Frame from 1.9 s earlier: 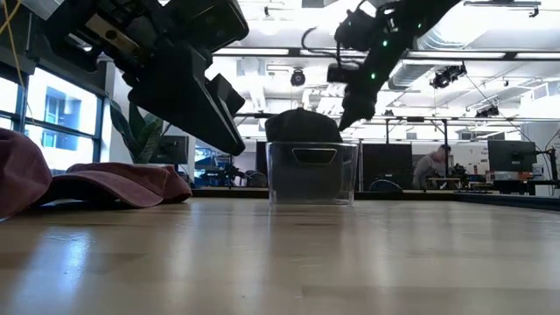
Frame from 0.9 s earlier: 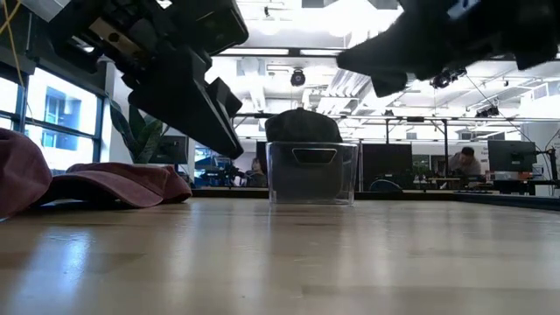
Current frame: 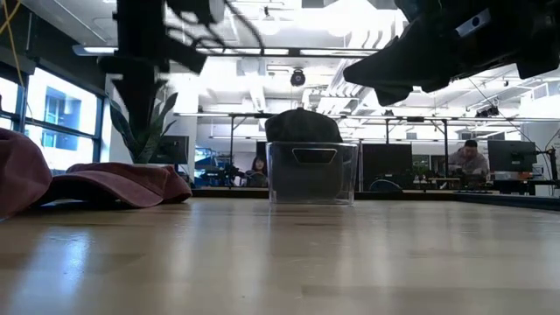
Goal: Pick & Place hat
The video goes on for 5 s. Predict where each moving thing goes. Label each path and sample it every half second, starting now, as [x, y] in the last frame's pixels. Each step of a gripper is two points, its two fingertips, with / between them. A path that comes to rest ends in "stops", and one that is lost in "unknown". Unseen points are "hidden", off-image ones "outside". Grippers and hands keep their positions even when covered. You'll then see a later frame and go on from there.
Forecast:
maroon baseball cap: [118, 185] [118, 185] [119, 184] [124, 181] [140, 167] [205, 120] [232, 132] [246, 138] [227, 130] [255, 125] [308, 136]
robot's left gripper: [145, 126]/[143, 129] [106, 152]/[111, 162] [110, 192]/[119, 196] [118, 196]/[119, 197] [147, 158]/[147, 158] [189, 57]/[189, 56] [225, 71]/[225, 70] [247, 71]/[247, 69] [245, 37]/[244, 32] [237, 32]/[224, 3] [274, 114]/[253, 97]
robot's right gripper: [341, 101]/[340, 101] [341, 103]/[341, 103] [341, 103]/[341, 103] [341, 103]/[340, 103] [341, 103]/[340, 103] [344, 101]/[343, 101] [323, 19]/[311, 27] [281, 102]/[287, 95] [277, 105]/[277, 108] [315, 64]/[314, 65] [336, 109]/[335, 111]

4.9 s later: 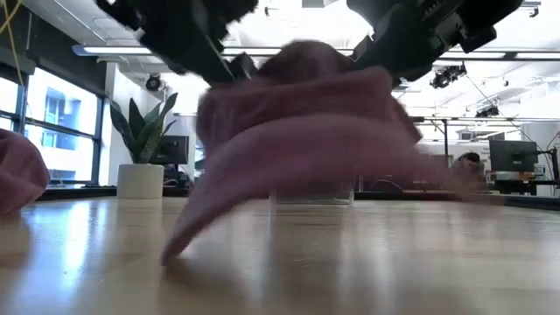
maroon baseball cap: [306, 133] [313, 147] [362, 160] [381, 171] [363, 188] [326, 129] [317, 124] [308, 118] [311, 116] [345, 124] [364, 131]
robot's left gripper: [254, 104]/[225, 80] [282, 109]/[252, 85] [236, 38]/[234, 37] [274, 69]/[254, 50] [274, 129]/[256, 111] [268, 75]/[266, 73] outside [254, 1]/[254, 1] [270, 11]/[270, 11] [266, 58]/[254, 51] [326, 41]/outside
robot's right gripper: [337, 109]/[336, 110] [341, 115]/[340, 117] [389, 130]/[386, 131] [365, 132]/[364, 133] [348, 137]/[347, 138] [336, 66]/[336, 67] [367, 77]/[361, 79] [378, 33]/[344, 36] [330, 93]/[318, 94] [365, 40]/[360, 45] [362, 50]/[359, 52]

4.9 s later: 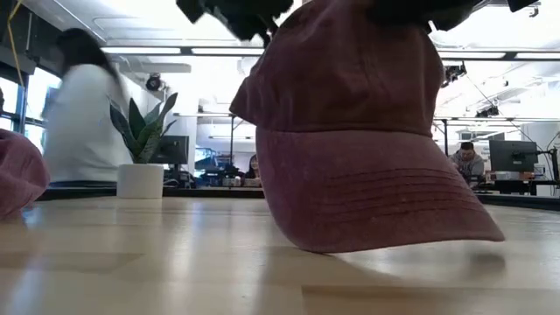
maroon baseball cap: [354, 129] [403, 136] [357, 156] [350, 152] [346, 151] [343, 149] [360, 153] [339, 144] [327, 136] [301, 127] [281, 132]
robot's left gripper: [317, 46]/[288, 9] [336, 2]/outside [305, 97]/[270, 62] [296, 79]/[273, 49] [325, 70]/[308, 38] [321, 100]/[315, 70] [332, 61]/[315, 22] [260, 57]/[256, 54] [269, 46]/[267, 45] [218, 25]/[218, 25] [229, 30]/[228, 30]
robot's right gripper: [361, 48]/[358, 50] [377, 63]/[376, 64] [348, 99]/[348, 100] [347, 97]/[346, 97] [345, 93]/[345, 94] [344, 91]/[343, 92] [347, 93]/[346, 94] [374, 80]/[364, 86] [402, 78]/[335, 110] outside/[469, 31] [386, 135]/[338, 150]

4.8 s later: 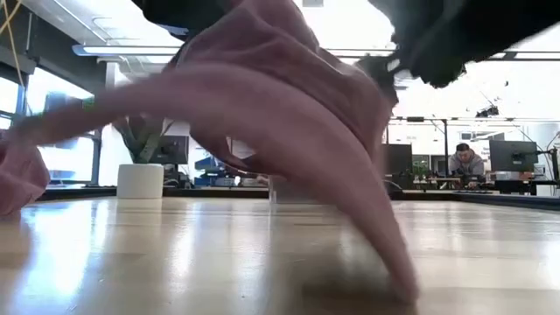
maroon baseball cap: [267, 118] [302, 153] [319, 144] [276, 144] [263, 134] [280, 149] [277, 160] [342, 137] [326, 143] [317, 139] [312, 147]
robot's left gripper: [228, 29]/[228, 29] [242, 33]/[242, 32] [237, 37]/[237, 37] [232, 21]/[232, 21] [239, 36]/[239, 36] [238, 50]/[238, 50] [239, 82]/[239, 82] [234, 46]/[234, 46] [262, 51]/[262, 51] [277, 94]/[277, 94] [255, 66]/[255, 66]
robot's right gripper: [403, 92]/[342, 125] [410, 85]/[329, 116] outside/[466, 8] [444, 55]/[413, 71] [369, 106]/[322, 141] [362, 88]/[318, 126] [353, 49]/[318, 89] outside [418, 40]/[377, 69] [379, 41]/[317, 93] [440, 10]/[431, 16]

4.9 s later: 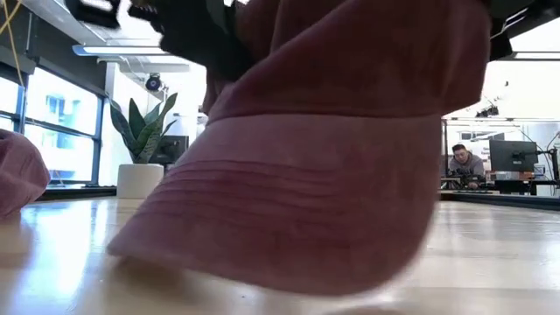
maroon baseball cap: [319, 144] [283, 155] [311, 165] [326, 160] [331, 154] [323, 156] [315, 157] [332, 157] [348, 157] [357, 155] [354, 153]
robot's left gripper: [260, 90]/[259, 90] [283, 14]/outside [303, 43]/outside [272, 37]/[238, 6] outside outside outside outside outside [227, 48]/[225, 46] [270, 102]/[270, 102]
robot's right gripper: [440, 9]/[435, 12] [392, 79]/[391, 80] [376, 128]/[375, 128] [400, 106]/[398, 106] [512, 22]/[505, 25] [458, 105]/[382, 130] outside/[504, 88] [472, 53]/[461, 57] [456, 86]/[454, 87] [466, 86]/[457, 88] [424, 78]/[388, 113]

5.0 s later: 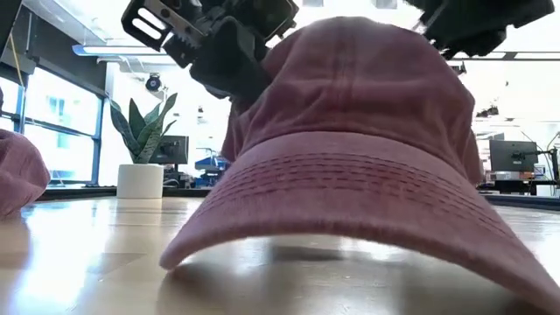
maroon baseball cap: [354, 153] [354, 151] [370, 150] [398, 123] [451, 22] hidden hidden hidden hidden hidden hidden
robot's left gripper: [270, 102]/[270, 102] [279, 94]/[279, 94] [271, 70]/[265, 66] [245, 118]/[208, 83] [255, 130]/[226, 113] [259, 134]/[232, 123] [265, 134]/[240, 130] [288, 119]/[271, 125] [291, 115]/[278, 124] stops
robot's right gripper: [424, 78]/[388, 113] [363, 1]/[315, 83] [346, 51]/[328, 80] [394, 28]/[393, 30] outside outside outside outside outside outside outside

